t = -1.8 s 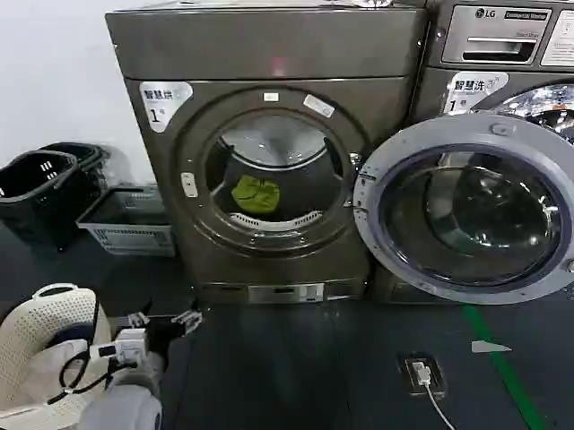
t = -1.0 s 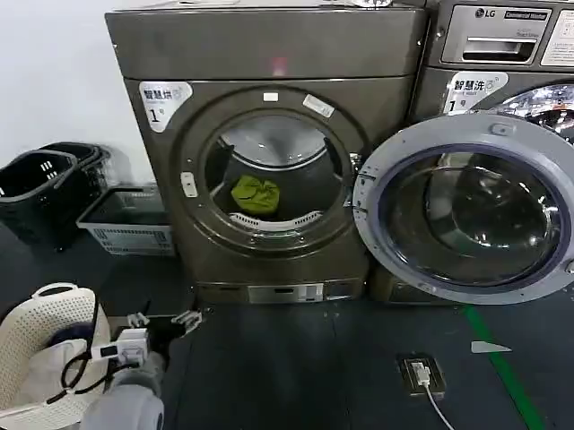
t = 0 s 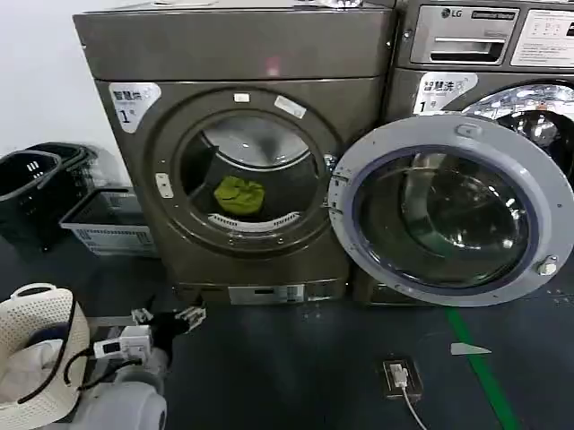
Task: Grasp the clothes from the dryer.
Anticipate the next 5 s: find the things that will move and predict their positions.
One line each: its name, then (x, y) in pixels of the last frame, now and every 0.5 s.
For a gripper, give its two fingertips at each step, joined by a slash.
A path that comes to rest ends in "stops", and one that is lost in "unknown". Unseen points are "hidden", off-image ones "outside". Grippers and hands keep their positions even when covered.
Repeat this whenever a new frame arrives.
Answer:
green cloth: (239, 195) (231, 195) (225, 196) (225, 196) (224, 200) (223, 205) (222, 213) (218, 222) (214, 232) (213, 243) (209, 254)

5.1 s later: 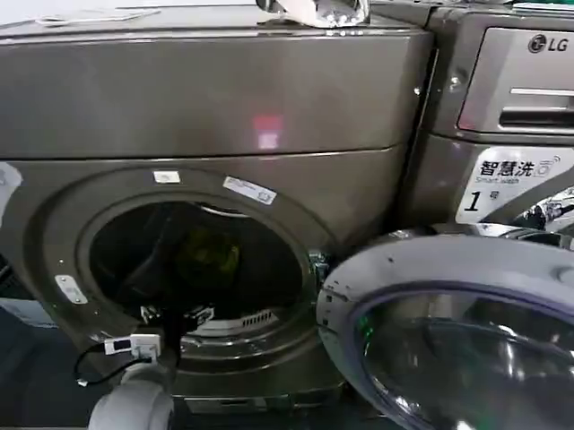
green cloth: (207, 256) (205, 269) (205, 271) (205, 271) (205, 271) (205, 271) (205, 271) (205, 271) (211, 271) (217, 269) (220, 263)
left gripper: (163, 290)/(209, 292) (165, 290)/(211, 292) (164, 282)/(209, 284) (153, 268)/(194, 266) (165, 248)/(200, 255) (192, 257)/(215, 273) (194, 269)/(213, 285) (191, 272)/(209, 287) (200, 272)/(210, 279) (207, 269)/(211, 273) (209, 263)/(213, 266)

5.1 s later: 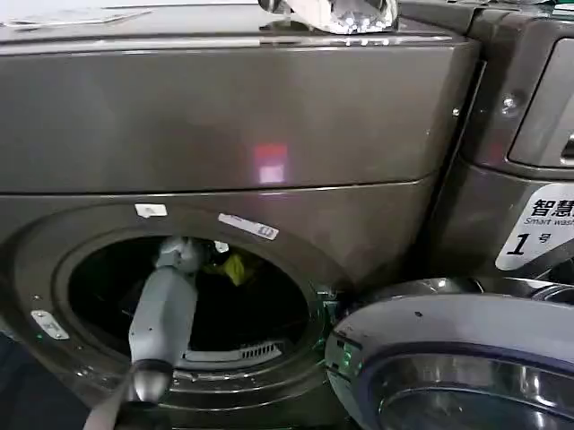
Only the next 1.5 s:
left gripper: (209, 262)/(213, 264) (212, 227)/(216, 228) (208, 223)/(212, 225) (205, 220)/(210, 222)

